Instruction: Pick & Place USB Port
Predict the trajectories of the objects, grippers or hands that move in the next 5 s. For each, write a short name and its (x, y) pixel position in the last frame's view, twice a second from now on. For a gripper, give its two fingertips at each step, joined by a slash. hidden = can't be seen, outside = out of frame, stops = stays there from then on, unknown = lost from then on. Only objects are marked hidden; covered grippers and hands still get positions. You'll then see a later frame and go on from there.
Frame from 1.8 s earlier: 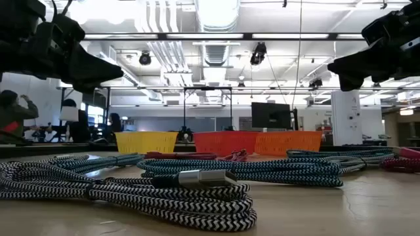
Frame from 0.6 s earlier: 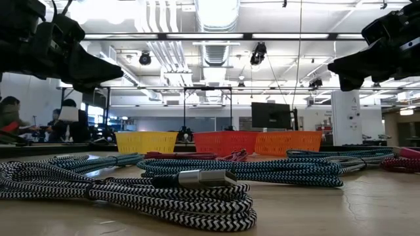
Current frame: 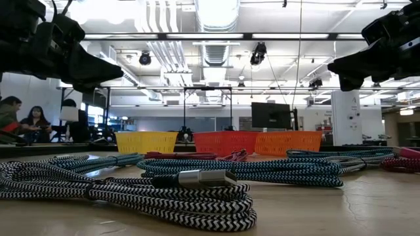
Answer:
robot's left gripper: (122, 75)/(120, 72) (122, 75)/(120, 72) (122, 75)/(120, 72) (122, 75)/(120, 72) (122, 75)/(120, 72) (122, 75)/(120, 72) (122, 75)/(120, 72) (122, 75)/(120, 72) (122, 75)/(120, 72) (122, 75)/(120, 72) (126, 64)/(124, 60)

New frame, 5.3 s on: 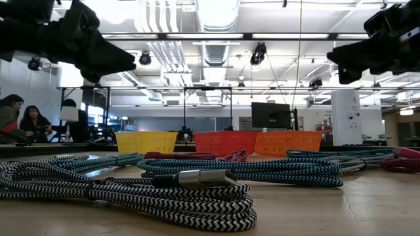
red braided USB cable: (181, 156) (181, 156) (181, 156) (181, 156) (180, 149) (179, 140) (174, 118) (162, 97) (138, 115) (136, 117) hidden
robot's left gripper: (135, 67)/(135, 60) (152, 81)/(152, 75) (176, 113)/(176, 114) (179, 147)/(179, 150) (178, 155)/(177, 160) (178, 157)/(178, 158) (183, 96)/(183, 96) (157, 101)/(158, 102) (139, 115)/(139, 116) (132, 118)/(132, 119) (126, 134)/(125, 136)
robot's right gripper: (333, 51)/(328, 54) (334, 26)/(328, 31) (324, 52)/(315, 62) (306, 42)/(299, 53) (288, 86)/(282, 93) (273, 105)/(268, 110) (266, 97)/(262, 102) (263, 93)/(259, 97) (263, 93)/(259, 97) (260, 90)/(256, 93) (258, 86)/(254, 90)

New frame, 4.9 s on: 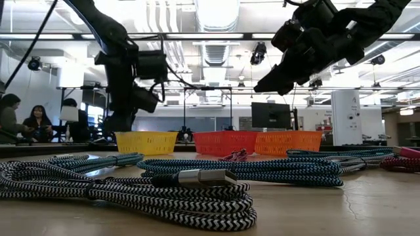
red braided USB cable: (234, 157) (234, 157) (234, 157) (234, 157) (234, 157) (234, 157) (232, 157) (230, 157) (225, 157) (222, 151) (235, 90)
robot's left gripper: (127, 131)/(126, 133) (125, 132)/(124, 134) (133, 132)/(131, 134) (141, 131)/(137, 135) (153, 103)/(149, 111) (182, 102)/(183, 106) (169, 124)/(171, 124) (164, 113)/(166, 111) (143, 111)/(147, 109) (156, 111)/(161, 107) (163, 86)/(168, 82)
robot's right gripper: (258, 86)/(254, 90) (258, 86)/(254, 90) (258, 86)/(254, 90) (258, 86)/(254, 90) (258, 86)/(254, 90) (257, 86)/(251, 90) (242, 114)/(230, 117) (241, 166)/(229, 164) (236, 167)/(229, 166) (224, 154)/(223, 154) (233, 91)/(232, 91)

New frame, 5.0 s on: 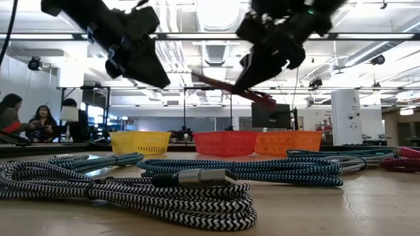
red braided USB cable: (235, 90) (226, 69) (219, 52) (220, 53) (220, 54) (201, 65) (169, 84) (136, 102) (131, 116) (133, 128) (136, 137)
robot's left gripper: (163, 86)/(168, 82) (180, 67)/(184, 60) (194, 58)/(199, 52) (205, 51)/(210, 44) (208, 45)/(213, 40) (209, 47)/(212, 45) (189, 57)/(192, 55) (134, 95)/(137, 94) (131, 110)/(134, 109) (128, 121)/(134, 120) (126, 124)/(136, 123)
robot's right gripper: (233, 91)/(232, 91) (225, 73)/(225, 74) (215, 55)/(215, 55) (215, 55)/(215, 56) (215, 55)/(215, 55) (216, 57)/(216, 59) (225, 79)/(224, 83) stops

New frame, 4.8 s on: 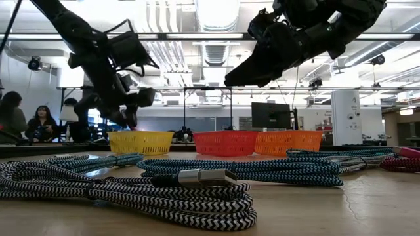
red braided USB cable: (133, 134) (139, 141) hidden hidden (143, 142) hidden hidden hidden hidden hidden hidden
yellow plastic basket: (141, 143) (141, 143) (141, 143) (142, 143) (143, 143) (145, 143) stops
robot's left gripper: (126, 125)/(135, 124) (138, 114)/(147, 113) (136, 121)/(144, 121) (135, 141)/(137, 141) (144, 119)/(144, 119) (142, 140)/(142, 140) (146, 130)/(146, 130) (156, 131)/(156, 131) (154, 147)/(154, 147) (159, 116)/(159, 116) (172, 98)/(172, 98)
robot's right gripper: (226, 80)/(225, 84) (226, 80)/(225, 84) (226, 80)/(225, 84) (226, 80)/(225, 84) (228, 83)/(226, 87) (227, 83)/(226, 87) (228, 83)/(226, 87) (228, 83)/(226, 87) (229, 85)/(227, 88) (229, 85)/(227, 88) (274, 77)/(267, 86)

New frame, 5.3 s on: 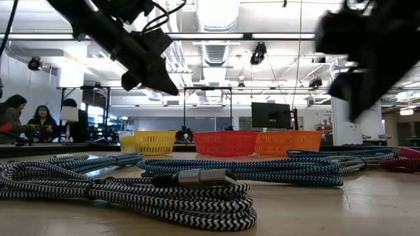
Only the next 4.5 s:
red braided USB cable: (406, 161) (404, 161) (402, 161) (369, 76) (274, 52) (241, 68) (235, 88) (235, 85) (229, 73) (226, 69)
robot's left gripper: (176, 93)/(176, 93) (183, 86)/(185, 83) (183, 87)/(186, 83) (184, 85)/(187, 80) (192, 73)/(195, 68) (217, 81)/(220, 76) (227, 95)/(231, 90) (227, 86)/(232, 81) (230, 78)/(234, 73) (232, 73)/(233, 72)
robot's right gripper: (373, 110)/(357, 121) outside outside (355, 76)/(354, 77) (256, 43)/(256, 43) (232, 57)/(232, 58) (222, 80)/(222, 80) (222, 75)/(222, 75) (216, 61)/(216, 62) (213, 54)/(213, 54)

